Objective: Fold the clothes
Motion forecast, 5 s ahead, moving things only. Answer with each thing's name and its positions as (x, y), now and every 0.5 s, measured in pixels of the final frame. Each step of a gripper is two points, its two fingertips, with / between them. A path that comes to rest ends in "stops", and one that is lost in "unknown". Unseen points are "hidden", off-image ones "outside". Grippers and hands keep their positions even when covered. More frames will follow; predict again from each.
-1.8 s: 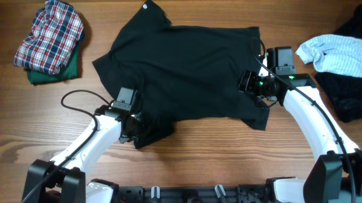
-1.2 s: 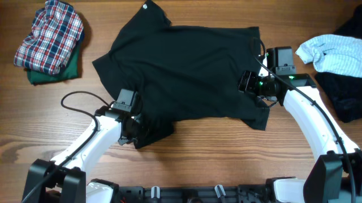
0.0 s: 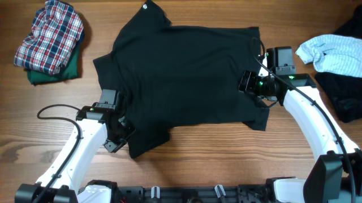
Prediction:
robot's left gripper: (127, 141)/(127, 141) (120, 142)/(120, 142) (119, 137)/(119, 137) (119, 135)/(119, 135) (119, 134)/(119, 134) (119, 134)/(119, 134) (118, 134)/(118, 134) (112, 133)/(112, 133) (104, 132)/(106, 130) (102, 132)/(103, 131) (102, 115)/(102, 115)
robot's right gripper: (239, 83)/(259, 89) (244, 95)/(263, 103) (253, 111)/(269, 120) (253, 119)/(259, 124) (254, 130)/(254, 131) (259, 135)/(259, 135) (258, 125)/(258, 125) (256, 141)/(257, 141) (259, 139)/(259, 139) (264, 138)/(265, 138) (265, 92)/(271, 97)

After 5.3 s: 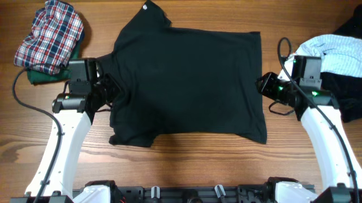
robot's left gripper: (113, 86)/(114, 85) (131, 56)/(132, 56) (145, 40)/(145, 40) (146, 38)/(146, 38) (146, 44)/(146, 44) (145, 47)/(145, 47) (145, 47)/(145, 47) (145, 47)/(145, 47) (141, 56)/(144, 55) (136, 83)/(141, 81) (137, 81)/(138, 81)
robot's right gripper: (257, 81)/(264, 84) (246, 43)/(250, 43) (244, 36)/(245, 36) (244, 42)/(244, 42) (243, 43)/(243, 43) (246, 36)/(246, 36) (252, 33)/(253, 33) (247, 32)/(258, 34) (243, 33)/(262, 37) (231, 84)/(241, 87) (226, 95)/(235, 98)

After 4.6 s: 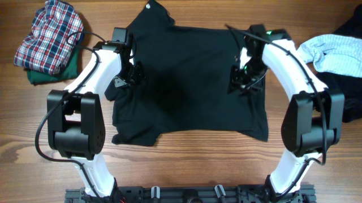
robot's left gripper: (136, 84)/(139, 83) (137, 80)/(139, 80) (134, 92)/(138, 92) (124, 96)/(126, 95) (114, 87)/(114, 87) (118, 93)/(118, 93) (105, 90)/(105, 90) (100, 95)/(100, 95) (99, 94)/(99, 94) (90, 88)/(103, 82) (88, 90)/(114, 77)
robot's right gripper: (229, 93)/(238, 95) (226, 93)/(234, 96) (223, 92)/(232, 94) (219, 85)/(231, 86) (219, 84)/(231, 85) (219, 84)/(231, 85) (219, 84)/(231, 85) (219, 84)/(231, 85) (220, 72)/(232, 73) (236, 61)/(250, 64) (260, 74)/(275, 79)

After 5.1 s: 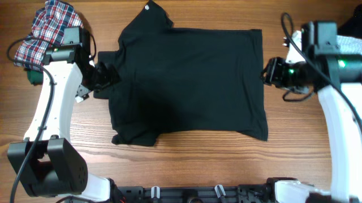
robot's left gripper: (90, 95)/(116, 82) (92, 98)/(120, 83) (106, 121)/(129, 104) (105, 120)/(127, 103) (105, 124)/(128, 107) (105, 124)/(128, 107) stops
robot's right gripper: (263, 76)/(279, 81) (266, 117)/(282, 128) (258, 120)/(271, 131) (257, 128)/(266, 140) (258, 130)/(265, 140) (255, 132)/(261, 142) (252, 132)/(259, 141) (253, 130)/(253, 130) (255, 122)/(255, 122) (258, 104)/(258, 104) (252, 94)/(252, 94)

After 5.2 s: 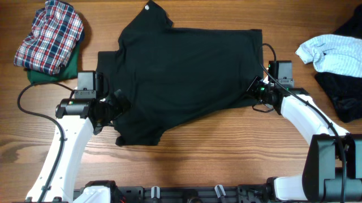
robot's left gripper: (104, 121)/(127, 104) (104, 121)/(127, 104) (104, 121)/(126, 104) (112, 152)/(134, 133) (115, 157)/(127, 140) (118, 150)/(132, 133) (116, 137)/(132, 122) (114, 133)/(135, 124) (121, 132)/(136, 130) (128, 132)/(130, 131) (128, 114)/(128, 114)
robot's right gripper: (252, 89)/(252, 89) (245, 82)/(258, 92) (248, 66)/(263, 76) (249, 57)/(266, 67) (248, 56)/(266, 66) (247, 57)/(265, 66) (247, 57)/(264, 66) (246, 56)/(264, 65) stops

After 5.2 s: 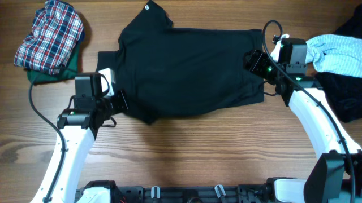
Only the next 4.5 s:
robot's left gripper: (126, 97)/(126, 97) (122, 88)/(122, 88) (119, 86)/(119, 86) (108, 79)/(112, 77) (112, 82)/(112, 82) (115, 89)/(115, 89) (115, 89)/(115, 89) (122, 94)/(122, 94) (120, 94)/(120, 94) (114, 102)/(114, 102)
robot's right gripper: (245, 56)/(264, 65) (245, 59)/(264, 69) (245, 62)/(263, 71) (245, 62)/(263, 71) (253, 90)/(255, 91) (247, 89)/(247, 89) (246, 99)/(247, 99) (258, 99)/(258, 99) (259, 94)/(261, 96) (249, 82)/(267, 93)

